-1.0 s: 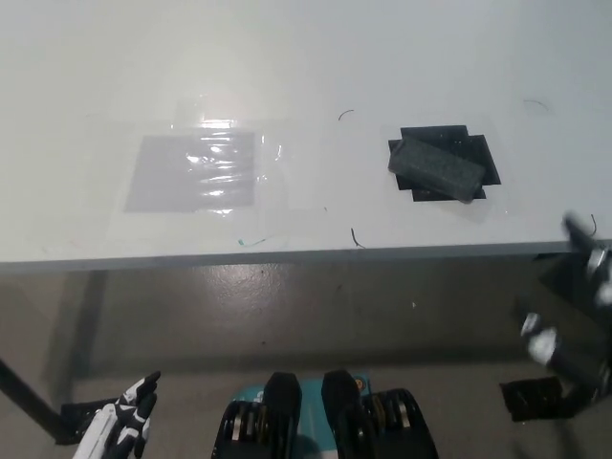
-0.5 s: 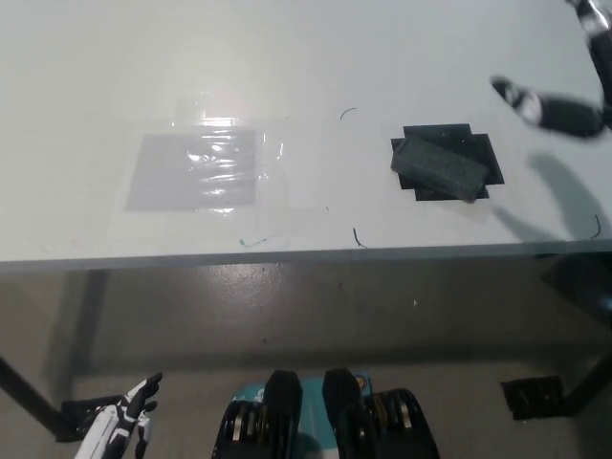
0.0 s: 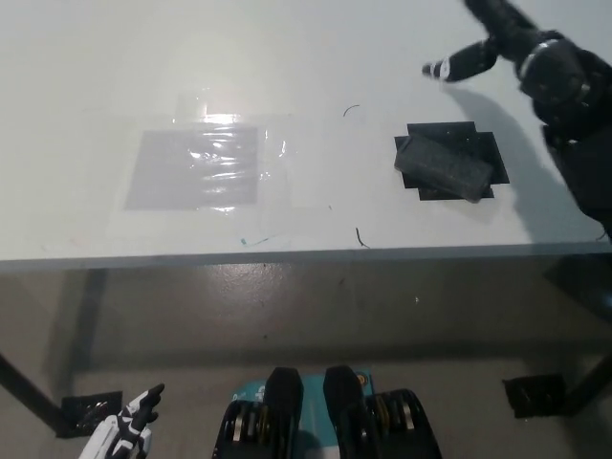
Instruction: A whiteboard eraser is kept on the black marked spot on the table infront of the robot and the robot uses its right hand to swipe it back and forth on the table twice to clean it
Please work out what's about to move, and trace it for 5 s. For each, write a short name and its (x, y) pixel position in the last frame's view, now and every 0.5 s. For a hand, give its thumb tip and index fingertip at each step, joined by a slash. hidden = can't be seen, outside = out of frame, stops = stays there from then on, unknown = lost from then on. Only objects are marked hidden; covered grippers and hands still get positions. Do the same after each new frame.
dark grey whiteboard eraser: (444, 167) (444, 167) (442, 167) (441, 167) (442, 167) (445, 140) (446, 116) (405, 148) (397, 151) (260, 187) (267, 185)
left robot hand: (157, 414)/(164, 385) (157, 412)/(165, 384) (160, 412)/(169, 385) (158, 426)/(170, 390) (164, 422)/(174, 386) (172, 421)/(176, 382) (177, 416)/(177, 375) (174, 412)/(175, 372) (176, 418)/(176, 377) (182, 435)/(180, 396) (183, 436)/(180, 397)
right robot hand: (423, 70)/(445, 0) (434, 135)/(426, 66) (443, 151)/(440, 92) (447, 214)/(450, 144) (451, 196)/(455, 134) (443, 166)/(461, 111) (441, 152)/(461, 89) (404, 186)/(416, 119) (397, 190)/(404, 123) (262, 213)/(264, 154) (272, 212)/(271, 154)

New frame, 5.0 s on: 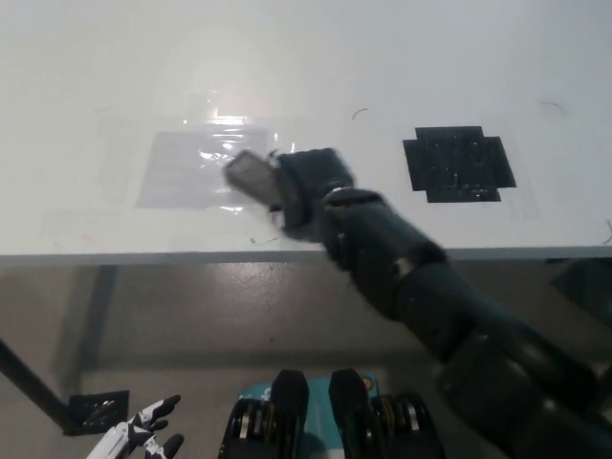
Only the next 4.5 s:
dark grey whiteboard eraser: (267, 185) (508, 167) (608, 157) (502, 154) (420, 156) (427, 155) (427, 155) (428, 155) (422, 157) (424, 158)
left robot hand: (183, 436)/(180, 397) (182, 437)/(179, 398) (182, 438)/(179, 399) (184, 437)/(181, 399) (185, 437)/(182, 399) (185, 439)/(182, 400) (185, 434)/(182, 397) (182, 430)/(183, 398) (178, 427)/(183, 399) (175, 423)/(184, 397)
right robot hand: (272, 212)/(271, 154) (509, 206)/(514, 145) outside (425, 186)/(445, 128) (417, 188)/(436, 128) (430, 169)/(456, 104) (438, 77)/(490, 20) (469, 178)/(516, 79) (464, 334)/(509, 387) (454, 384)/(495, 457)

